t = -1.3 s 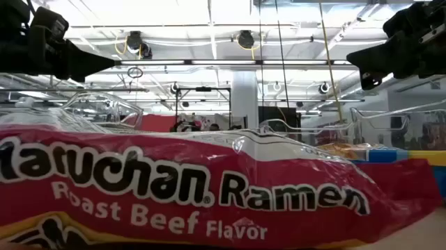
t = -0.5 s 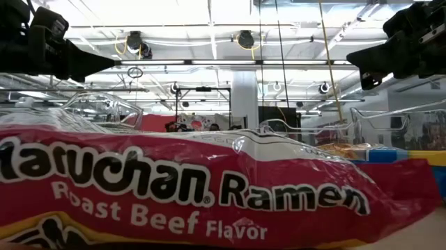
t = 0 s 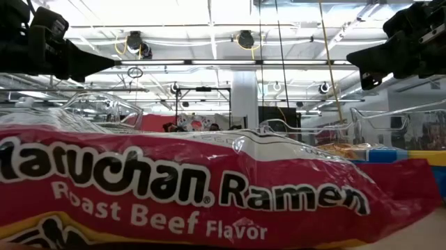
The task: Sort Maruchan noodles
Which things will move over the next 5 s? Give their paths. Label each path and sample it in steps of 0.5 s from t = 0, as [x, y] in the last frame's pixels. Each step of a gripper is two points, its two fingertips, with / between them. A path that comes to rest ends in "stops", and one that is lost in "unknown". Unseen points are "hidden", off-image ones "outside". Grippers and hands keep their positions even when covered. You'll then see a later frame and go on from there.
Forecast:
robot's left gripper: [115, 63]/[114, 63] [115, 63]/[114, 63] [115, 63]/[114, 63] [114, 63]/[114, 63] [115, 63]/[114, 63] [115, 63]/[114, 63] [115, 63]/[114, 63] [115, 63]/[114, 63] [115, 58]/[114, 58] [100, 2]/[99, 2] outside
robot's right gripper: [351, 65]/[351, 65] [351, 65]/[351, 65] [351, 65]/[351, 65] [351, 65]/[351, 65] [351, 65]/[351, 65] [351, 65]/[351, 65] [351, 65]/[351, 65] [351, 65]/[351, 65] [351, 65]/[351, 65] [350, 65]/[350, 65] [342, 70]/[342, 70]

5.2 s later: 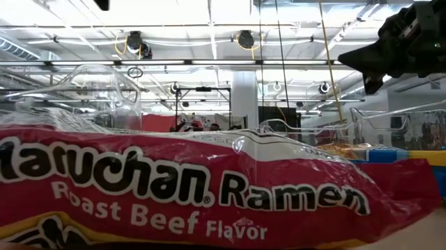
clear plastic bin: [66, 115] [58, 103] [50, 90] [54, 92] [60, 100] [61, 103] [61, 105] [62, 107] [63, 109] [64, 111] [66, 115]
robot's left gripper: outside outside outside outside outside outside outside outside [92, 9]/[90, 5] [89, 40]/[88, 37] [90, 46]/[89, 43]
robot's right gripper: [341, 65]/[341, 65] [341, 60]/[339, 64] [341, 61]/[339, 66] [327, 48]/[325, 54] [254, 38]/[254, 43] [227, 39]/[228, 45] [215, 29]/[216, 35] [136, 16]/[140, 23] [136, 56]/[140, 60] [128, 49]/[132, 53] [135, 76]/[139, 80]

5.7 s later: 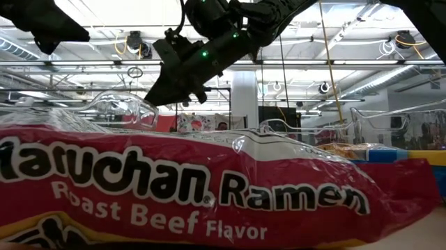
clear plastic bin: [79, 128] [79, 128] [87, 128] stops
blue and yellow ramen packet: [387, 170] [387, 170] [387, 170] [387, 170] [387, 170] [387, 170] [386, 169] [385, 170] [385, 171] [297, 126] [268, 89]
robot's left gripper: [91, 38]/[89, 35] [104, 33]/[103, 30] [121, 26]/[119, 22] outside [200, 33]/[198, 30] [195, 29]/[192, 26] [197, 36]/[195, 33] [197, 36]/[195, 34] [193, 36]/[191, 33] [199, 30]/[197, 26] [228, 27]/[226, 20]
robot's right gripper: [151, 99]/[155, 101] [163, 53]/[167, 56] [155, 99]/[159, 101] [215, 23]/[217, 28] [281, 38]/[281, 43] [334, 125]/[327, 127] [366, 149]/[363, 157] [366, 153]/[365, 162] [325, 150]/[325, 150] [285, 87]/[285, 87] [261, 42]/[261, 42]

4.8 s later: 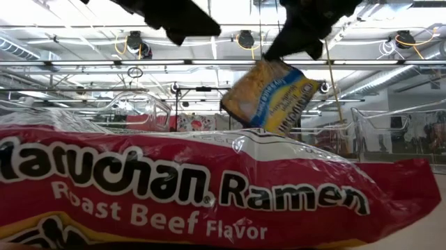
blue and yellow ramen packet: [272, 99] [259, 69] [258, 61] [274, 102] [290, 143] [296, 160] [296, 160] [296, 159] [280, 142] [276, 124] [270, 115]
robot's left gripper: [221, 30]/[220, 26] [232, 32]/[237, 16] [247, 69]/[260, 59] [258, 64]/[264, 55] [254, 77]/[260, 70] [245, 69]/[247, 61] [226, 73]/[227, 63] [225, 73]/[226, 63] [226, 75]/[227, 64] [222, 74]/[229, 64] [244, 96]/[259, 78]
robot's right gripper: [269, 55]/[269, 55] [259, 27]/[259, 27] [254, 15]/[254, 15] [253, 17]/[253, 17] [268, 65]/[268, 68] [276, 92]/[276, 102] [311, 141]/[303, 140] [296, 144]/[289, 142] [275, 120]/[275, 120] [268, 86]/[268, 86] [262, 76]/[262, 76]

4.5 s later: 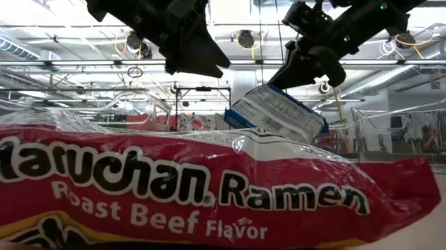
blue and yellow ramen packet: [276, 124] [270, 115] [264, 106] [262, 98] [248, 47] [206, 2] [171, 0] [144, 0] [125, 17] [113, 33] [113, 47]
robot's left gripper: [222, 74]/[229, 64] [244, 96]/[259, 78] [255, 105]/[264, 91] [263, 104]/[268, 97] [252, 51]/[253, 44] outside outside outside [137, 13]/[125, 21] [116, 35]/[102, 42] [115, 54]/[104, 59]
robot's right gripper: [268, 86]/[268, 86] [262, 76]/[262, 76] [262, 71]/[262, 71] [258, 60]/[258, 60] [274, 29]/[273, 30] [289, 15]/[287, 21] [294, 15]/[292, 20] [286, 36]/[284, 39] [302, 18]/[299, 22] outside/[327, 2] [302, 15]/[299, 18]

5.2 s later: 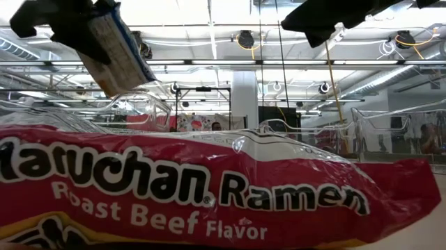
blue and yellow ramen packet: [116, 52] [113, 67] [111, 78] [117, 107] [128, 126] [132, 127] stops
robot's left gripper: [120, 59]/[111, 63] [118, 76]/[110, 81] [115, 81]/[106, 87] [118, 86]/[111, 92] [116, 92]/[108, 93] [141, 55]/[137, 49] [135, 49]/[130, 41] [134, 45]/[127, 36] [147, 32]/[139, 21] [147, 32]/[138, 22] [143, 36]/[133, 27]
robot's right gripper: [288, 19]/[286, 22] [279, 29]/[278, 31] [280, 32]/[279, 35] [290, 39]/[288, 42] [293, 40]/[291, 43] [294, 66]/[293, 70] [287, 96]/[285, 102] [293, 111]/[292, 118] [306, 129]/[303, 134] [311, 137]/[308, 138] [306, 161]/[303, 160]

